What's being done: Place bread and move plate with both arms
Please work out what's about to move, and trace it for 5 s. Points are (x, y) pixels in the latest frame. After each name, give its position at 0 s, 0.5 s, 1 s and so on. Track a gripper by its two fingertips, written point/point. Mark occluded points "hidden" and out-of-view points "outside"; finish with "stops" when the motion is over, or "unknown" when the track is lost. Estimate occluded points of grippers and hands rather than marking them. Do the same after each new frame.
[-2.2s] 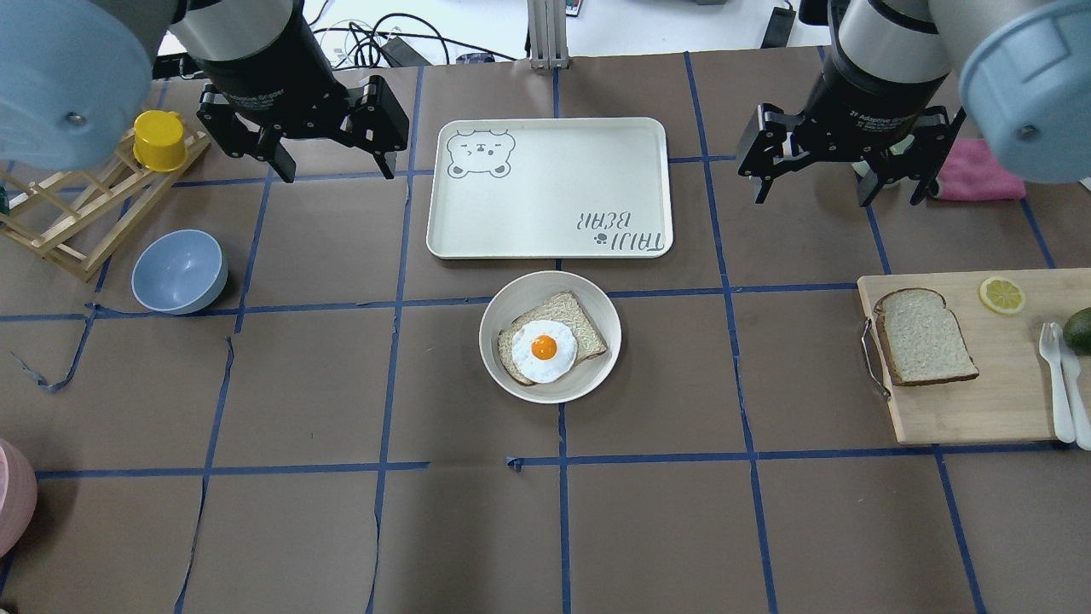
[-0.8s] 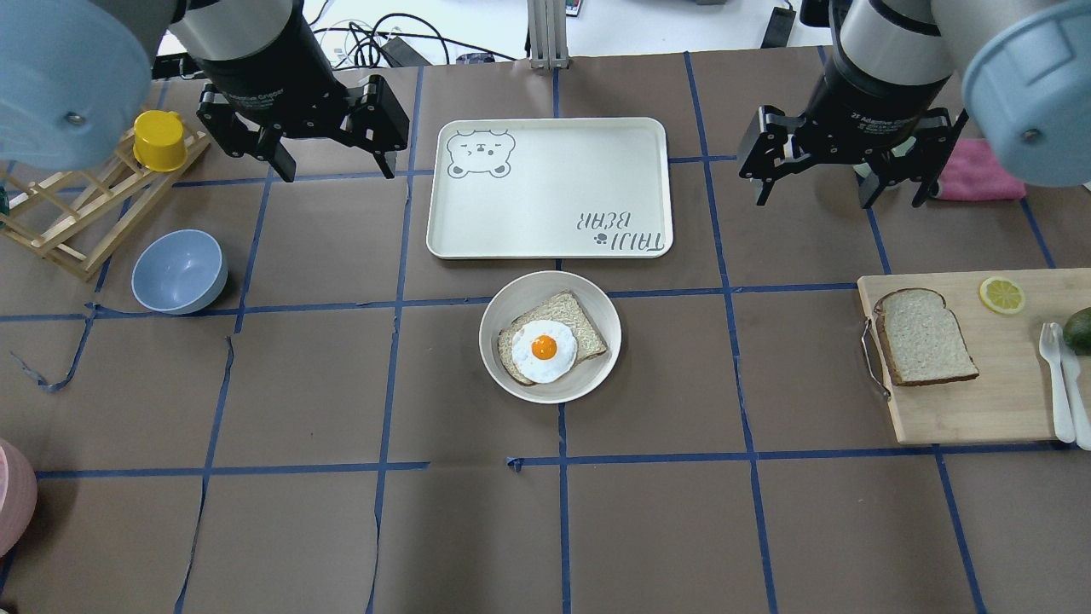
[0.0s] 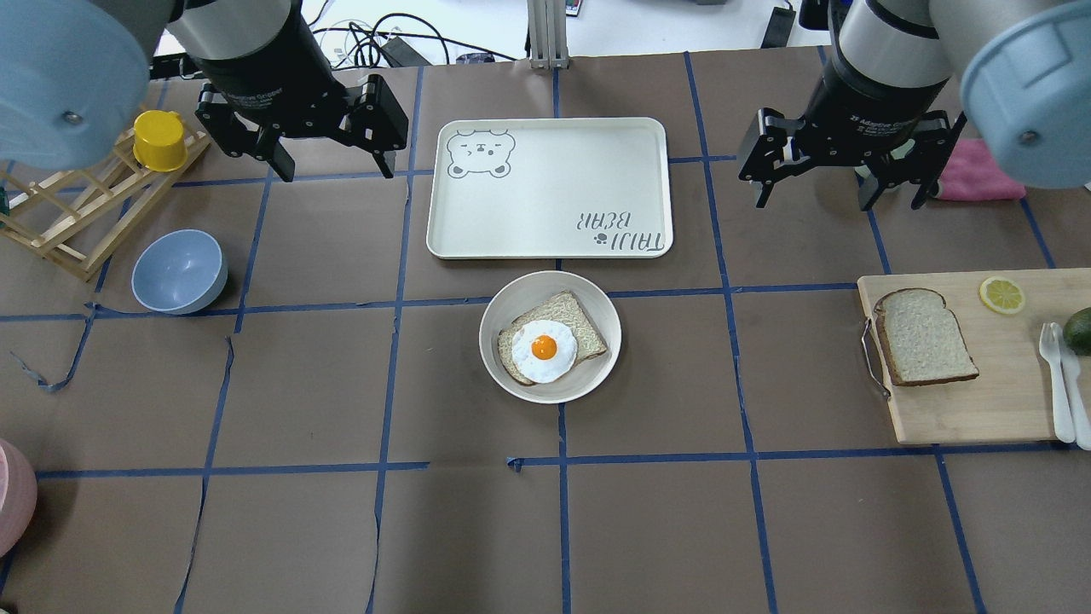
robot's right gripper: (763, 200)/(858, 203) (763, 200)/(858, 204) (763, 201)/(858, 204) (763, 210)/(857, 213) (763, 222)/(854, 225) (775, 240)/(859, 244) (816, 260)/(887, 263) (851, 289)/(898, 291) (863, 302)/(902, 304) (865, 308)/(903, 309) (875, 315)/(911, 317)

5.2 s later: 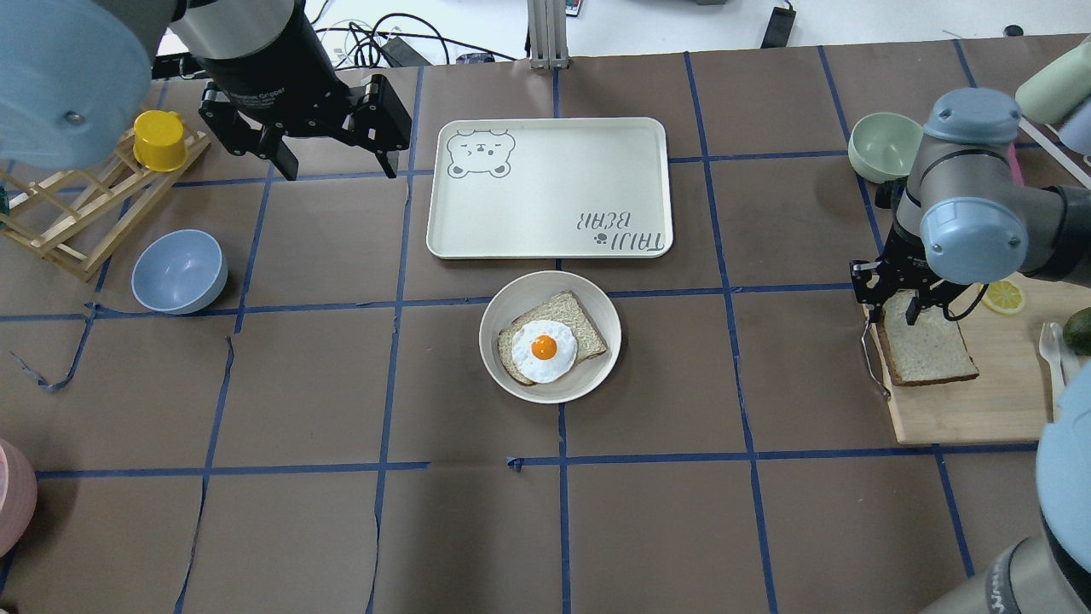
slice of bread: (924, 338) (929, 337) (933, 336) (917, 330) (896, 322) (825, 295) (694, 302) (606, 315) (569, 327) (544, 330) (539, 324)
robot's right gripper: (876, 316)/(909, 318) (886, 318)/(895, 319) (894, 312)/(898, 312) (901, 304)/(902, 304) (880, 288)/(882, 288) (813, 247)/(815, 247) (665, 259)/(667, 260) (583, 273)/(585, 274) (555, 287)/(557, 287) (546, 287)/(547, 288) (531, 257)/(562, 279)

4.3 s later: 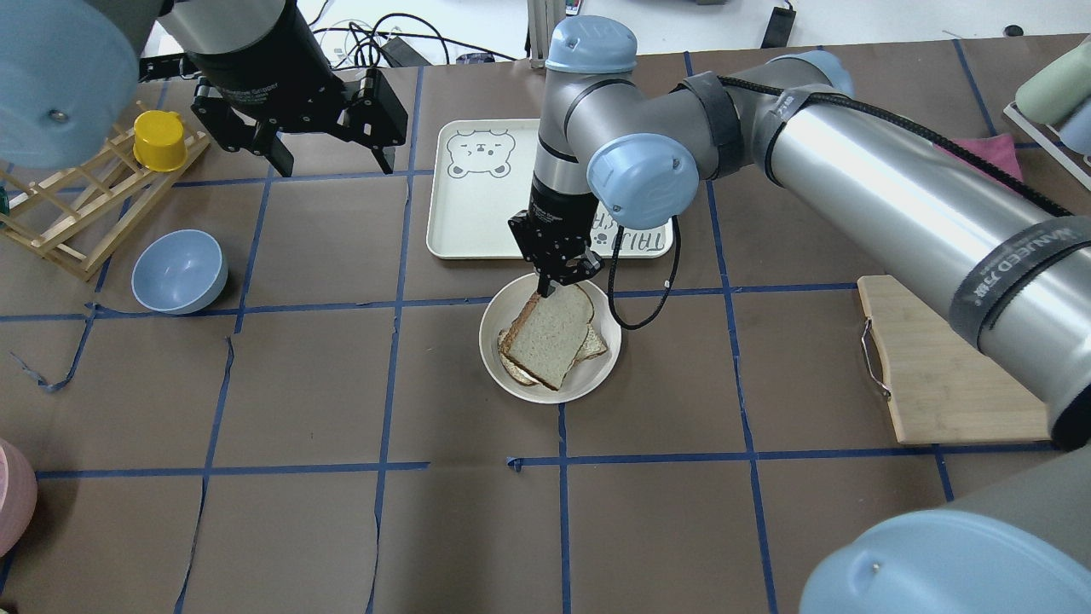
slice of bread: (547, 334) (540, 325) (539, 324) (539, 324) (539, 324) (539, 324) (539, 324) (539, 324) (535, 324) (528, 320) (531, 313)
robot's left gripper: (294, 169)/(387, 165) (293, 170)/(386, 166) (296, 172)/(388, 167) (299, 182)/(390, 178) (319, 217)/(404, 214) (381, 294)/(449, 290) (426, 322)/(484, 314) (437, 330)/(489, 323) (448, 335)/(486, 330) (471, 333)/(475, 333) (478, 321)/(480, 320)
robot's right gripper: (548, 291)/(550, 292) (538, 275)/(551, 284) (553, 234)/(594, 255) (639, 209)/(713, 220) (750, 191)/(841, 185) (750, 193)/(841, 185) (750, 191)/(842, 185) (762, 188)/(857, 183) (761, 206)/(857, 202) stops

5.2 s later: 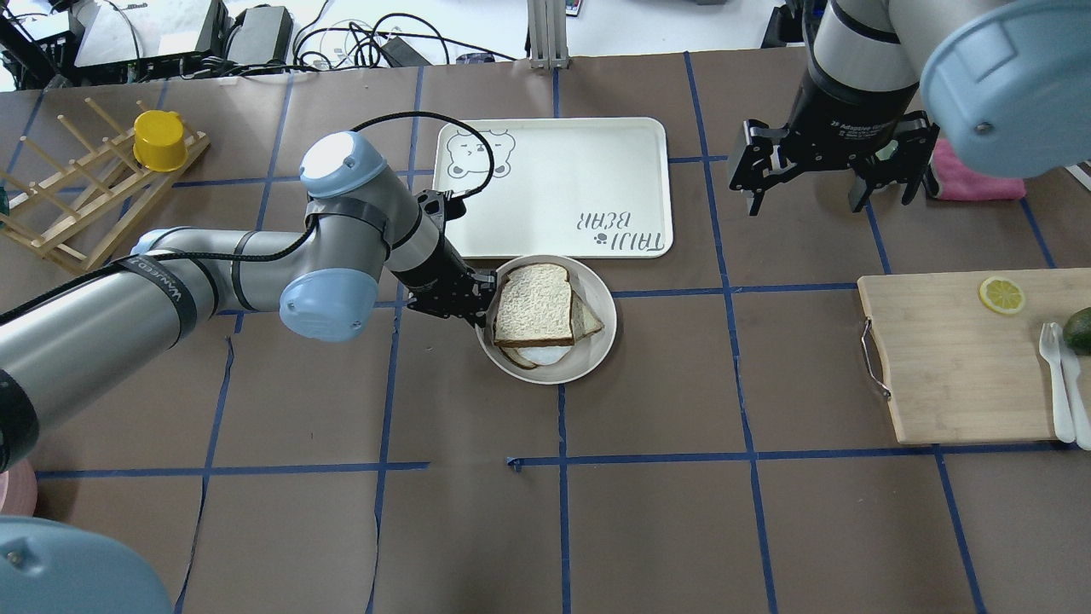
slice of bread: (535, 307) (531, 201) (532, 167) (533, 171) (535, 179) stops
white plate with toast and fried egg: (545, 319) (544, 209) (545, 173) (546, 178) (549, 188) stops
robot's left gripper: (479, 304)/(481, 303) (477, 224)/(479, 223) (481, 185)/(483, 184) (485, 195)/(487, 194) (477, 197)/(492, 189) (441, 184)/(491, 159) (394, 177)/(464, 146) (314, 218)/(402, 195) (254, 226)/(348, 220) (251, 201)/(344, 198) (255, 187)/(345, 188)

